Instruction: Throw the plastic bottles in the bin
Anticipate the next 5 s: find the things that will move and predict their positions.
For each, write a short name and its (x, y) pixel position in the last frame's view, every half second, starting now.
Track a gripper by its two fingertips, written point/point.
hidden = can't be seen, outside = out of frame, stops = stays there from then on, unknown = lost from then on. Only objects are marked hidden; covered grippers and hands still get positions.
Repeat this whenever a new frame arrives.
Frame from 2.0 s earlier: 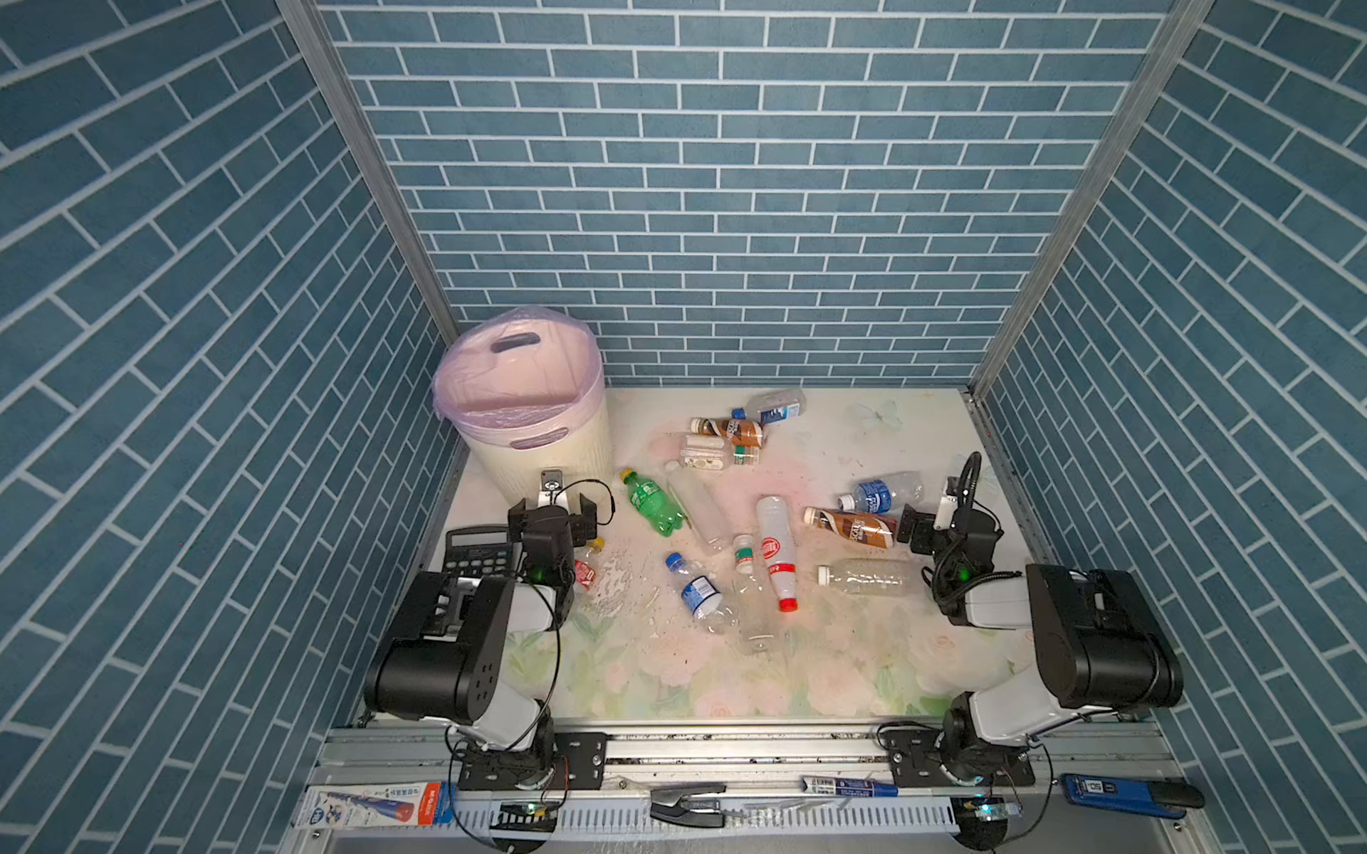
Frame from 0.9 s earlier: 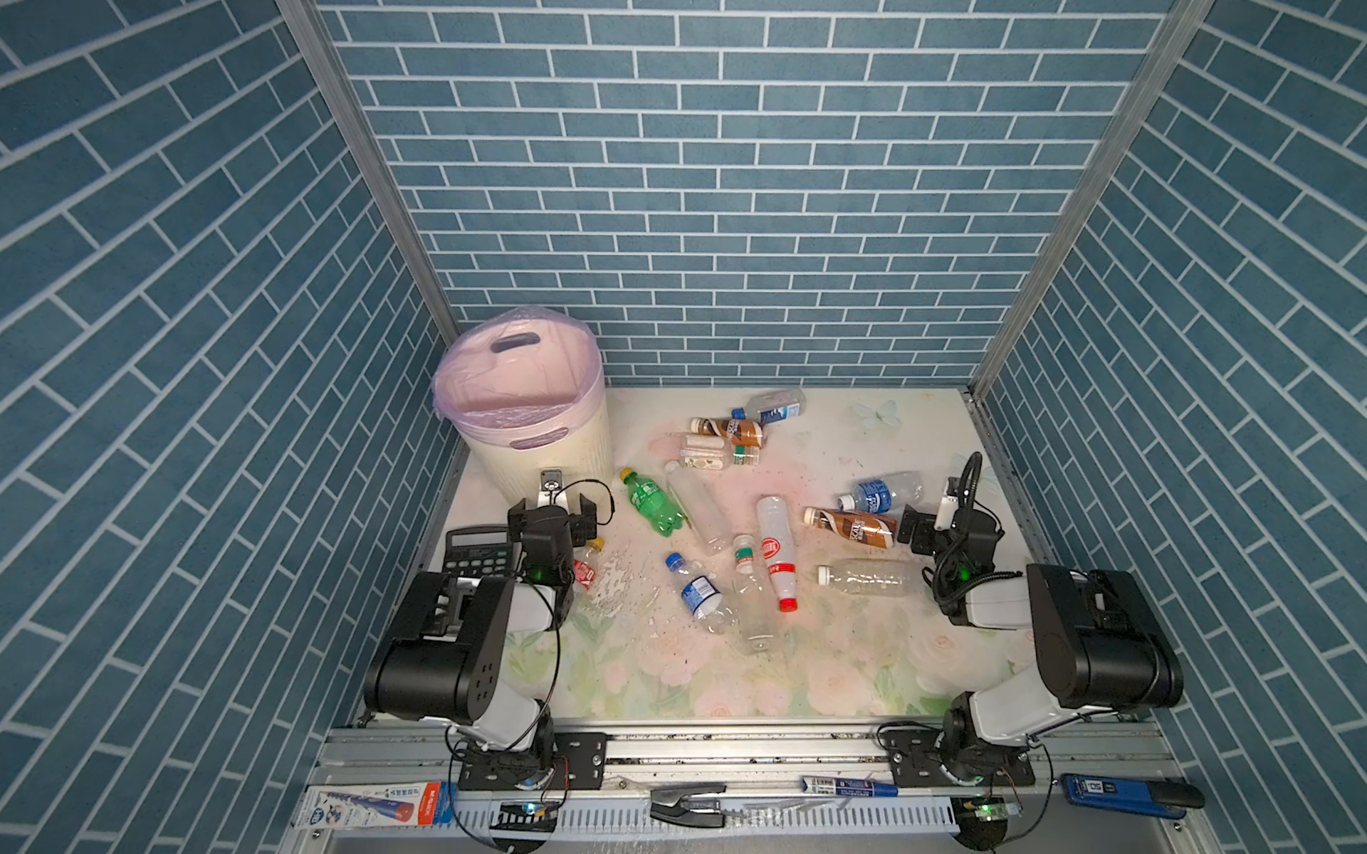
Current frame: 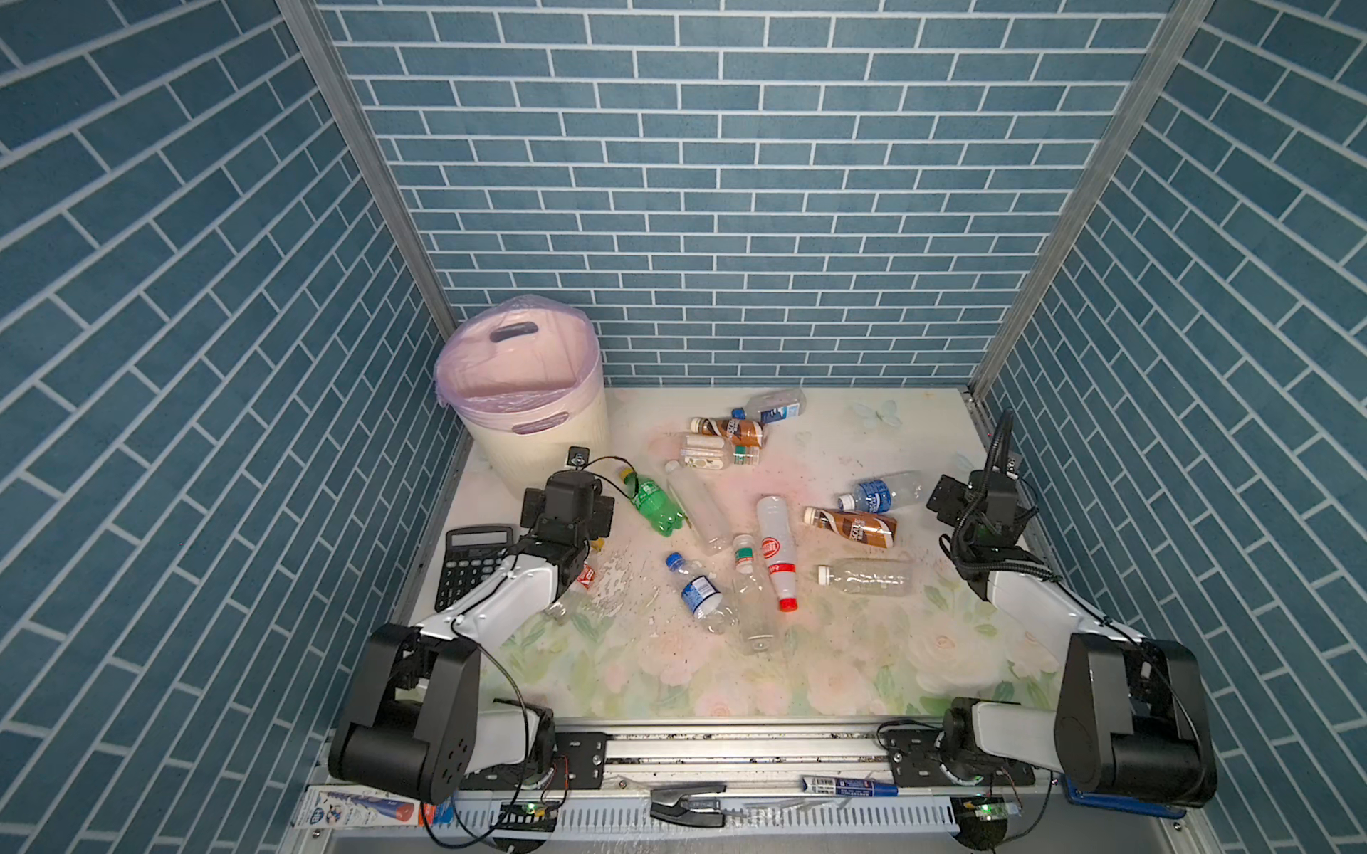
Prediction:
clear bottle with yellow cap and red label: (577, 579) (572, 581) (570, 583) (573, 583) (580, 583) (588, 581) (596, 559) (605, 459) (592, 320) (468, 192) hidden
robot's left gripper: (541, 494)/(595, 500) (533, 518)/(593, 519) (540, 582)/(599, 576) (547, 591)/(602, 580) (561, 594)/(605, 585) (573, 597)/(606, 590) (587, 586)/(617, 578) (606, 503)/(637, 499) (578, 337)/(614, 334) (435, 216)/(480, 206) (493, 342)/(552, 323)
robot's right gripper: (949, 483)/(1003, 507) (906, 486)/(955, 507) (858, 493)/(908, 504) (843, 501)/(891, 512) (813, 491)/(859, 497) (794, 483)/(840, 485) (759, 501)/(799, 493) (742, 489)/(782, 472) (723, 445)/(763, 420) stops

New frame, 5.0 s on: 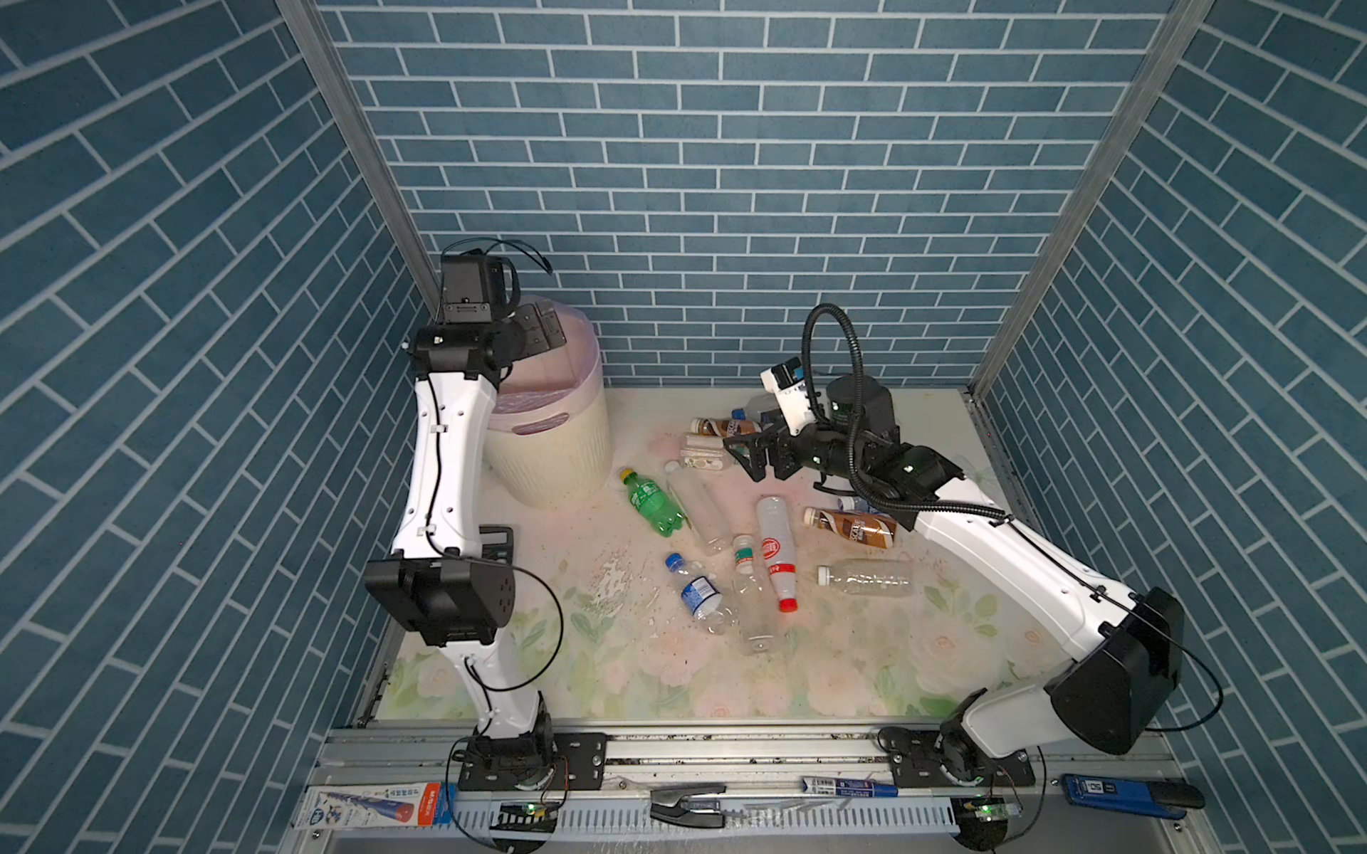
robot's left gripper: (493, 341)/(552, 322) (526, 315)/(591, 304) (646, 343)/(706, 346) (694, 373)/(747, 379) (716, 386)/(762, 390) (712, 399)/(756, 401) (706, 413)/(749, 414) (702, 404)/(746, 406) stops
robot's right gripper: (725, 442)/(767, 416) (732, 445)/(776, 421) (794, 428)/(846, 419) (830, 428)/(878, 440) (815, 401)/(855, 419) (795, 385)/(830, 402) (786, 375)/(818, 389) (777, 383)/(808, 396) (764, 391)/(794, 401) (765, 397)/(793, 404) (764, 409)/(793, 415)

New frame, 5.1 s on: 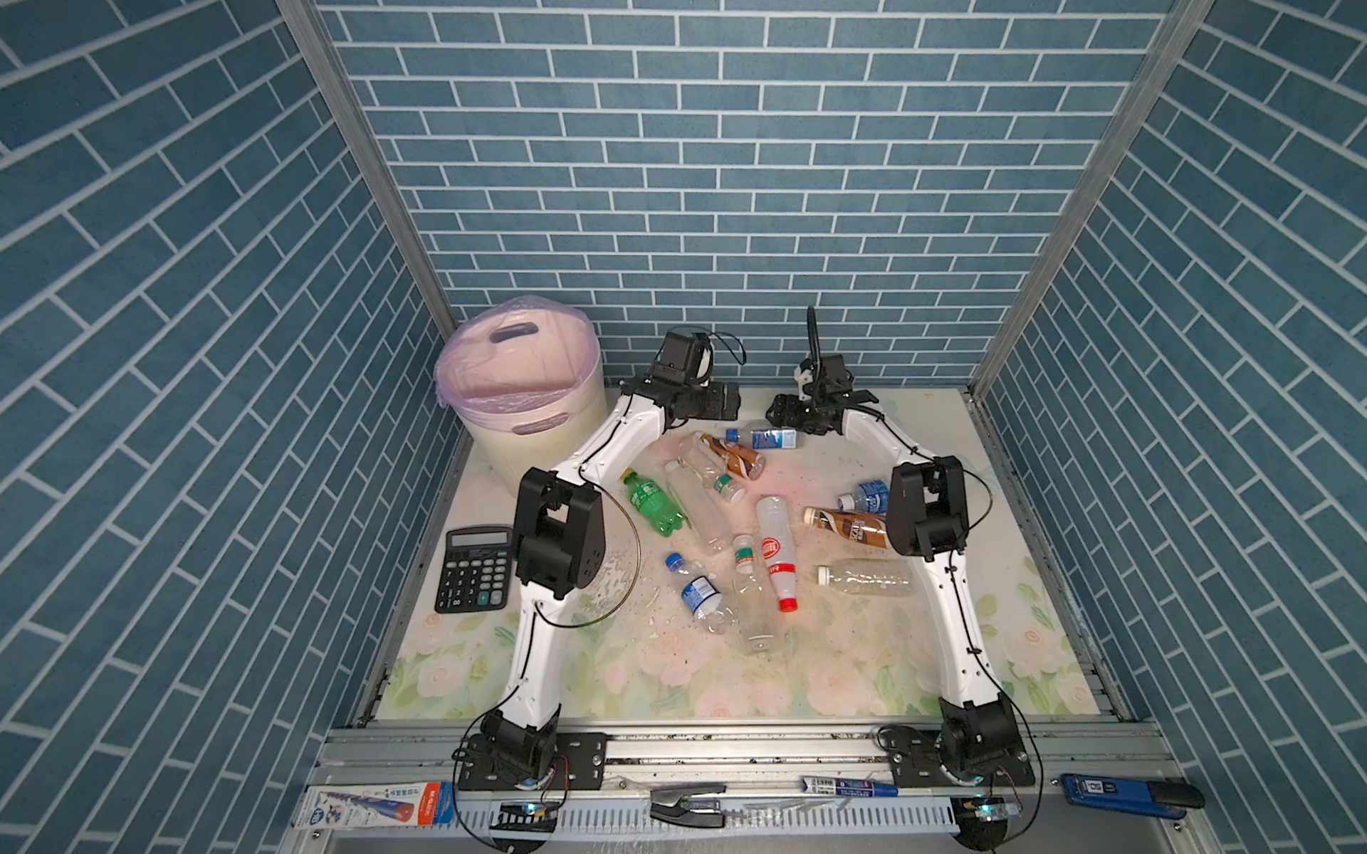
clear bottle with blue cap and label: (763, 438) (760, 453) (758, 453) (760, 455) (761, 451) (762, 447) (763, 430) (764, 405) (762, 396) stops
green soda bottle: (654, 502) (650, 504) (634, 513) (626, 519) (633, 514) (640, 510) stops
robot's left gripper: (694, 400)/(739, 401) (690, 416)/(735, 413) (685, 424)/(730, 418) (686, 441)/(730, 431) (685, 456)/(728, 445) (690, 451)/(732, 437) (706, 415)/(744, 395) (730, 385)/(761, 360) (743, 390)/(772, 368) (747, 397)/(771, 382) (745, 394)/(765, 384)
robot's right gripper: (764, 415)/(793, 420) (760, 434)/(790, 437) (753, 432)/(792, 432) (743, 446)/(780, 441) (749, 465)/(784, 459) (757, 465)/(780, 460) (768, 437)/(788, 434) (768, 417)/(788, 415) (758, 419)/(776, 417) stops

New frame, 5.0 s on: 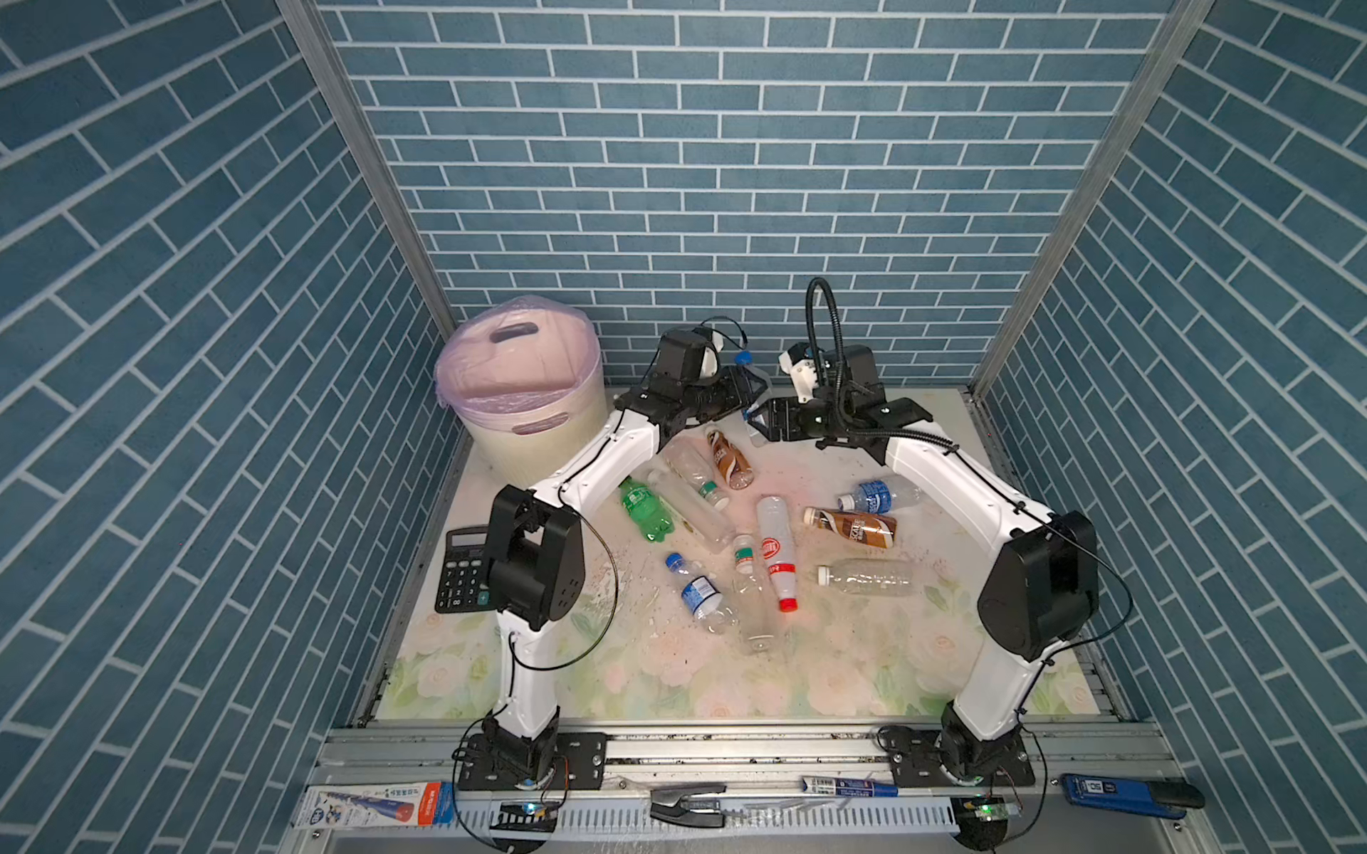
clear bottle with blue cap and label: (754, 393) (688, 348) (596, 299) (516, 286) (528, 342) hidden hidden hidden hidden hidden hidden
robot's left gripper: (745, 394)/(765, 384) (703, 359)/(726, 352) (579, 292)/(610, 286) (452, 229)/(497, 223) (496, 333)/(554, 316) (540, 313)/(603, 298) (653, 414)/(703, 404) (667, 458)/(711, 445) stops
robot's right gripper: (748, 419)/(778, 416) (750, 406)/(790, 398) (689, 405)/(725, 375) (657, 397)/(691, 361) (660, 416)/(695, 382) (682, 415)/(721, 389) (740, 411)/(782, 404) (728, 462)/(764, 457) (720, 466)/(749, 462) (724, 474)/(746, 471) (729, 462)/(751, 459)

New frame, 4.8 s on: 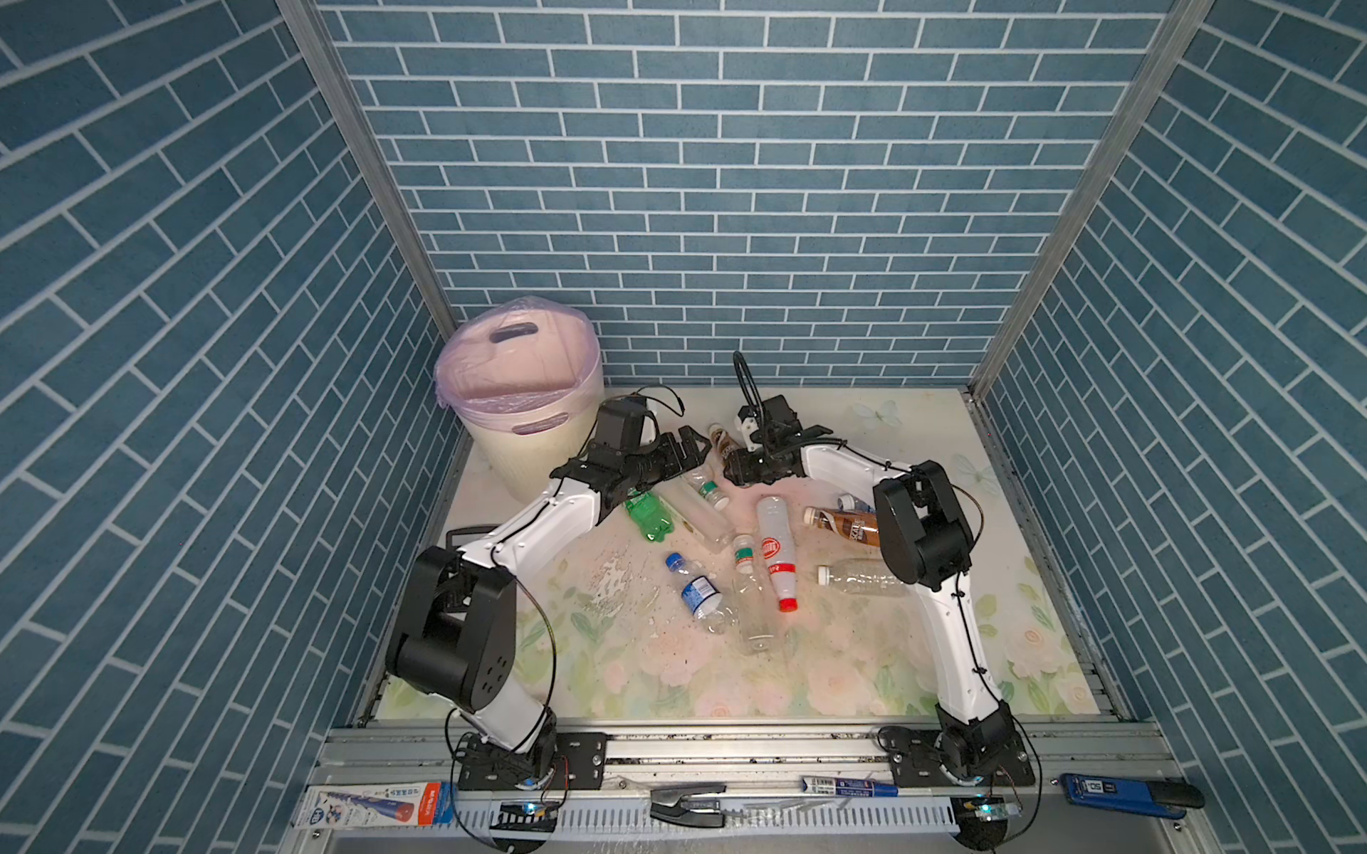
brown coffee bottle: (731, 455) (743, 425) (756, 418) (760, 422) (760, 425) (753, 428) (731, 402) (666, 349) (569, 292) (510, 269) hidden
robot's left gripper: (671, 464)/(709, 444) (683, 446)/(720, 422) (714, 412)/(749, 386) (736, 390)/(758, 374) (744, 387)/(758, 377) (744, 387)/(758, 378) (721, 369)/(738, 362) (658, 289)/(680, 285) (500, 220)/(528, 212) (443, 186)/(474, 178) (471, 295)/(529, 271)
robot's right gripper: (726, 473)/(747, 470) (735, 445)/(758, 442) (748, 445)/(771, 442) (751, 440)/(773, 436) (750, 444)/(772, 440) (746, 448)/(772, 442) (745, 439)/(779, 431) (715, 407)/(754, 390) (693, 382)/(729, 354) (679, 389)/(714, 360) (679, 395)/(715, 368)

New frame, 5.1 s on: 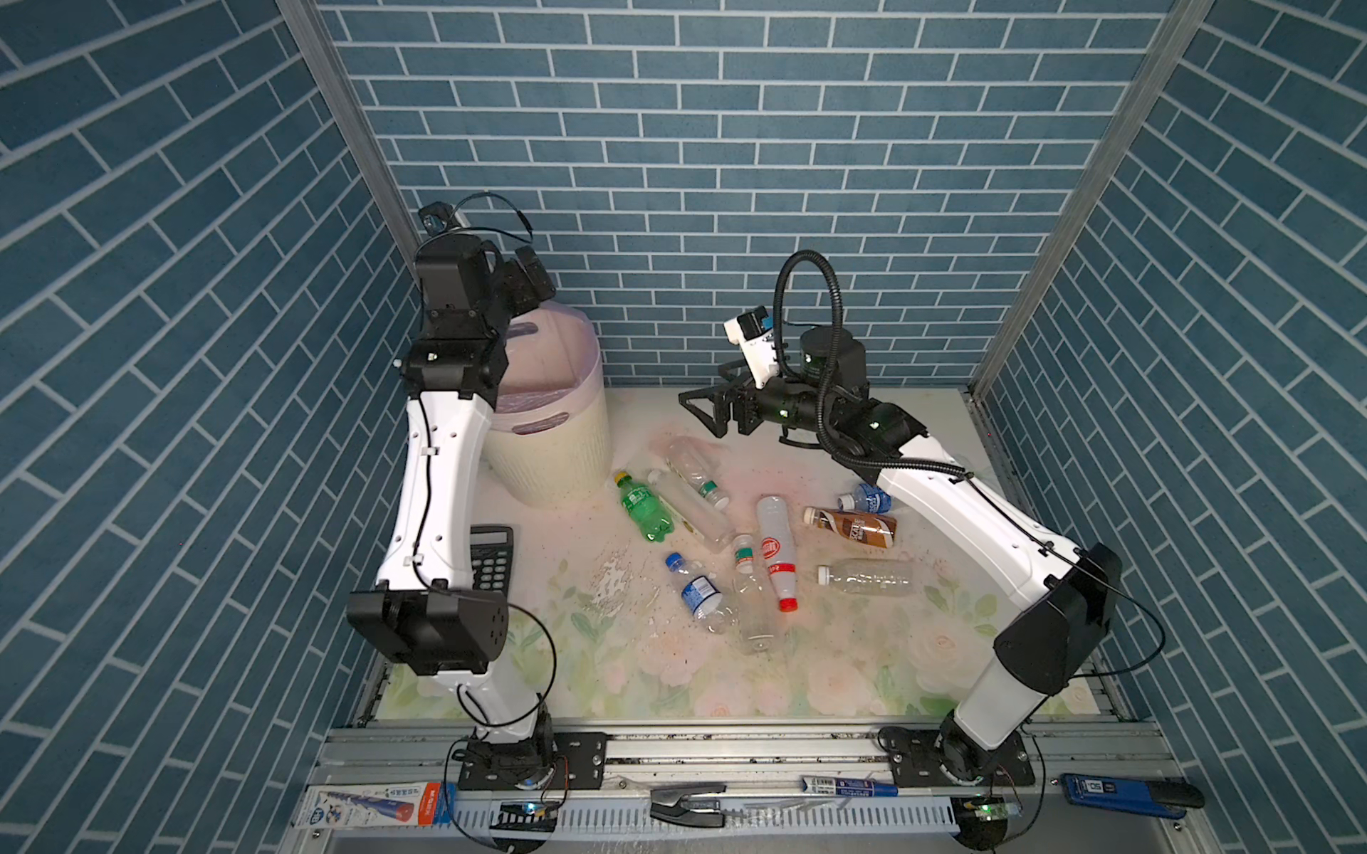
clear bottle with green band: (698, 476) (698, 476) (698, 476) (698, 476) (698, 476) (705, 472) (734, 465) (747, 461) (744, 456) (738, 449) (732, 448)
robot's left gripper: (474, 281)/(534, 256) (584, 338)/(637, 318) (628, 412)/(673, 391) (631, 437)/(674, 416) (634, 448)/(676, 426) (634, 450)/(676, 428) (637, 455)/(678, 432) (667, 448)/(707, 425) (691, 427)/(727, 402) (698, 428)/(729, 404) (704, 423)/(729, 403)
robot's right gripper: (680, 398)/(716, 372) (693, 427)/(732, 407) (701, 463)/(736, 456) (686, 454)/(717, 450) (676, 469)/(706, 463) (688, 468)/(714, 463) (718, 463)/(741, 460) (731, 446)/(754, 443) (726, 447)/(747, 443) (720, 437)/(739, 434) (713, 436)/(732, 432)

